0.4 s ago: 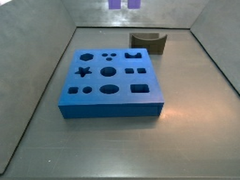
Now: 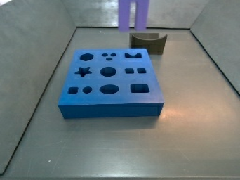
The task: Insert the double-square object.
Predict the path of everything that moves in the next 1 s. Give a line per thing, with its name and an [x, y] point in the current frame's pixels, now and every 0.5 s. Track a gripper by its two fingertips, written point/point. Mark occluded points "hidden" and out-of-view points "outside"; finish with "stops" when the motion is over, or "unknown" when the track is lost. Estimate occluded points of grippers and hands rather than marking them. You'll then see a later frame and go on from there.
purple double-square object: [134, 5] [137, 27] [135, 48]
robot gripper: outside [122, 27]/[152, 27] [122, 48]/[149, 49]

